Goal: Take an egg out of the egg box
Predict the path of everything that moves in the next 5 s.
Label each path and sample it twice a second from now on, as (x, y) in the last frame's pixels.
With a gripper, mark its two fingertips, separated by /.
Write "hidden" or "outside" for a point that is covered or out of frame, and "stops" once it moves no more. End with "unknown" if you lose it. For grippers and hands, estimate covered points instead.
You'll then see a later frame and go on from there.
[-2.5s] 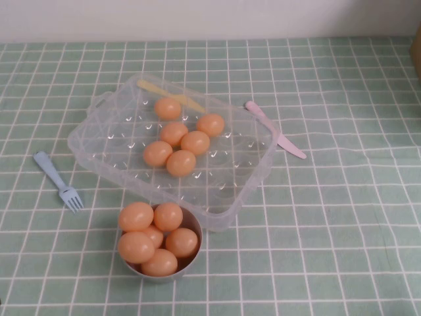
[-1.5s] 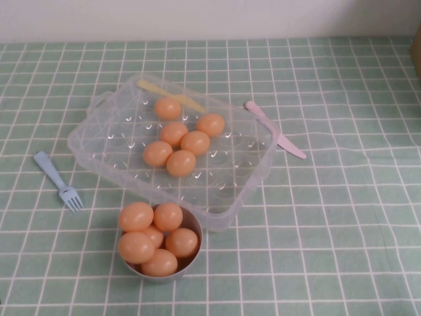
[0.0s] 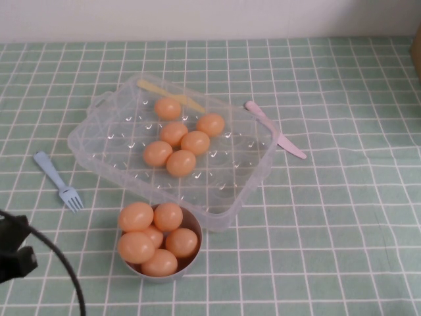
robot's left gripper: (20, 226)/(20, 226) (59, 164)/(59, 164) (85, 114)/(85, 114) (121, 100)/(121, 100) (142, 125)/(142, 125) (157, 129)/(158, 134) (150, 116)/(156, 139) (153, 136)/(158, 157) (155, 142)/(161, 163) (157, 140)/(162, 161) (157, 145)/(162, 165)

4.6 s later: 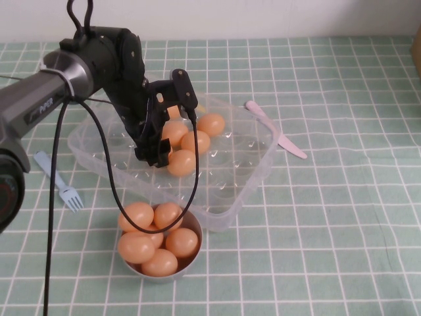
brown egg: (158, 153) (158, 153) (157, 149) (160, 165) (162, 192) (164, 218) (162, 234) (159, 239) (159, 244) (163, 243) (164, 244)
robot's left gripper: (157, 141)/(162, 162) (158, 147)/(162, 164) (152, 130)/(157, 148) (157, 153)/(168, 172) (164, 221)/(176, 241) (168, 221)/(173, 243) (170, 219)/(168, 243) (172, 221)/(167, 245) (169, 224)/(163, 247) (177, 227)/(172, 253) (173, 223)/(168, 252)

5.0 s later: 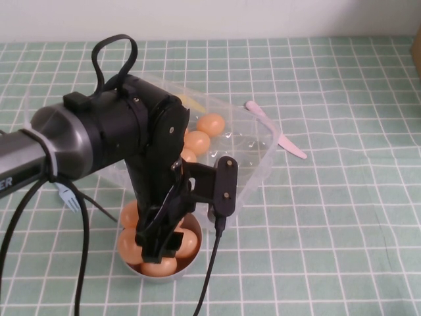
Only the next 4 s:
brown egg: (164, 244) (176, 250) stops
robot's left gripper: (173, 223)/(168, 252) (169, 208)/(165, 238) (161, 189)/(162, 191) (126, 160)/(126, 160) (108, 207)/(108, 208) (121, 207)/(121, 207) outside outside outside

